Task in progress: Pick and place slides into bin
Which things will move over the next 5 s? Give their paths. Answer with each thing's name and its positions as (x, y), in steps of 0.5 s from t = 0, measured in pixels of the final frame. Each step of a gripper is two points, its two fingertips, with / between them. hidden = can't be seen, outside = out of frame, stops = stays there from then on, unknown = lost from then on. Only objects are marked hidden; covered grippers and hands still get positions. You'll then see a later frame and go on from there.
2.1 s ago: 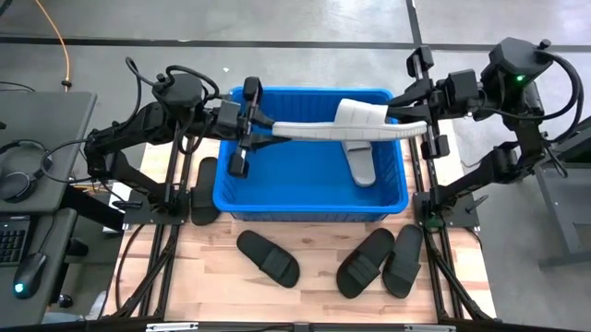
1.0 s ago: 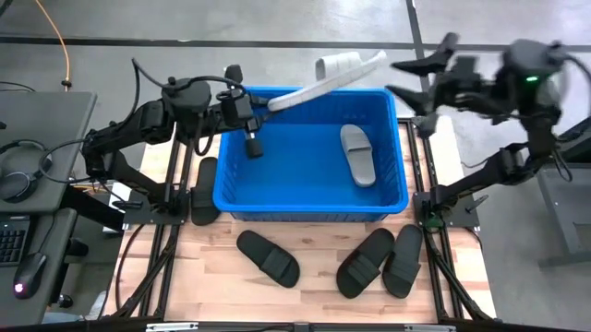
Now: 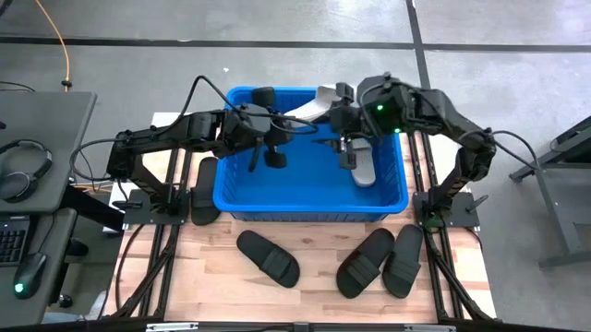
white slide sandal: (323, 106) (329, 108) (331, 109) (331, 113) (335, 114) (352, 110) (358, 110) (368, 109) (378, 108) (376, 116) (378, 120)
robot's right gripper: (312, 141)/(312, 125) (301, 142)/(301, 123) (301, 138)/(302, 119) (303, 134)/(303, 125) (305, 130)/(305, 128) (326, 127)/(326, 125) (351, 121)/(351, 119) (376, 119)/(376, 117) (377, 133)/(376, 131) (374, 142)/(373, 140) (380, 143)/(379, 141)

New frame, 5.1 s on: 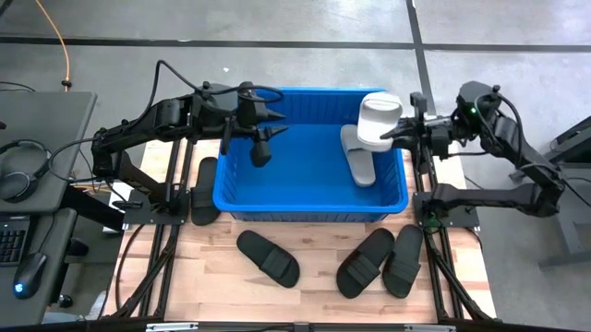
white slide sandal: (379, 121) (377, 125) (374, 129) (374, 131) (375, 129) (374, 125) (370, 128) (365, 131) (357, 136) (346, 142) (341, 146)
robot's left gripper: (285, 119)/(287, 128) (280, 125)/(283, 133) (275, 127)/(277, 136) (275, 127)/(277, 136) (275, 127)/(277, 136) (284, 123)/(286, 131) (326, 109)/(328, 117) (341, 103)/(345, 119) (334, 113)/(336, 125) (328, 120)/(332, 132) (323, 125)/(327, 137)
robot's right gripper: (382, 145)/(382, 143) (369, 163)/(369, 162) (373, 164)/(373, 163) (383, 153)/(383, 152) (383, 149)/(383, 147) (381, 146)/(381, 143) (382, 146)/(382, 145) (381, 153)/(380, 151) (367, 152)/(367, 151) (353, 157)/(352, 156) (350, 166)/(349, 165)

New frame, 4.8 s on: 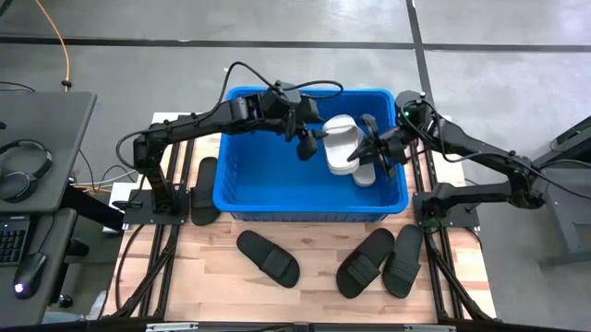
white slide sandal: (342, 144) (339, 150) (338, 153) (339, 152) (335, 149) (330, 146) (327, 145) (326, 147) (327, 153) (329, 152) (334, 150)
robot's left gripper: (323, 122)/(327, 134) (324, 129)/(327, 139) (326, 137)/(326, 138) (325, 133)/(325, 133) (324, 128)/(324, 128) (322, 124)/(322, 124) (322, 125)/(322, 125) (322, 127)/(322, 127) (325, 132)/(325, 132) (326, 129)/(326, 129) (322, 126)/(323, 129)
robot's right gripper: (350, 164)/(350, 162) (348, 171)/(347, 170) (346, 173)/(345, 172) (346, 173)/(345, 171) (347, 175)/(344, 167) (349, 138)/(349, 125) (352, 116)/(356, 107) (336, 131)/(340, 121) (332, 140)/(337, 130) (339, 137)/(341, 132) (346, 131)/(346, 131)

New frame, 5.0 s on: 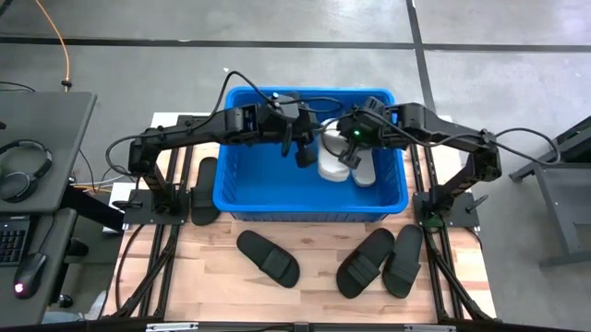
white slide sandal: (334, 150) (356, 149) (364, 153) (363, 151) (363, 149) stops
robot's left gripper: (322, 126)/(323, 129) (298, 102)/(302, 111) (254, 90)/(258, 98) (238, 92)/(242, 100) (237, 95)/(241, 102) (236, 98)/(240, 106) (236, 100)/(240, 107) (235, 102)/(239, 110) (236, 125)/(237, 133) (209, 195)/(207, 201) (207, 209)/(206, 216)
robot's right gripper: (346, 131)/(346, 131) (364, 129)/(364, 129) (369, 135)/(369, 135) (369, 129)/(369, 129) (366, 133)/(366, 133) (367, 127)/(368, 125) (366, 131)/(368, 125) (367, 130)/(372, 121) (348, 124)/(351, 117) (338, 190)/(337, 185) (350, 236)/(349, 230)

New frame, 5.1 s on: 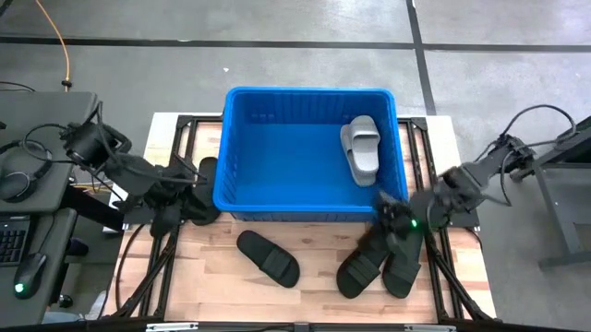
robot's left gripper: (209, 211)/(208, 218) (226, 228)/(226, 236) (226, 230)/(226, 238) (224, 234)/(223, 242) (215, 241)/(213, 250) (201, 234)/(198, 243) (199, 232)/(196, 240) (199, 232)/(196, 240) (199, 231)/(196, 240) (202, 228)/(200, 236) (204, 225)/(204, 233)
robot's right gripper: (361, 252)/(360, 246) (386, 296)/(387, 289) (378, 309)/(381, 302) (357, 304)/(362, 298) (347, 286)/(352, 280) (348, 288)/(354, 283) (346, 283)/(351, 278) (345, 284)/(350, 278) (374, 277)/(380, 271) (378, 275)/(382, 270) (375, 274)/(381, 267)

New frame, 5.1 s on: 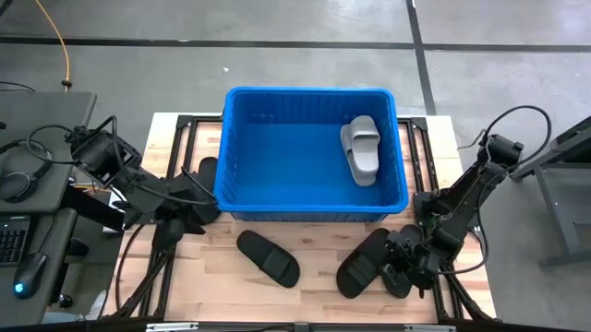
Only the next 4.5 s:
black slide sandal: (365, 263) (365, 263) (364, 264) (360, 268) (351, 248) (342, 227) (332, 194) (321, 143) (314, 132) (321, 126)
robot's left gripper: (204, 225)/(204, 233) (204, 225)/(204, 233) (204, 225)/(204, 233) (204, 225)/(204, 233) (205, 226)/(205, 233) (227, 207)/(226, 216) (234, 191)/(235, 200) (242, 175)/(244, 185) (225, 159)/(227, 168) (210, 150)/(211, 160)
robot's right gripper: (375, 274)/(381, 266) (372, 272)/(377, 264) (364, 278)/(370, 270) (361, 280)/(363, 277) (353, 281)/(353, 280) (337, 267)/(337, 267) (327, 204)/(327, 204) (316, 138)/(316, 138) (308, 124)/(308, 124) (316, 120)/(316, 120)

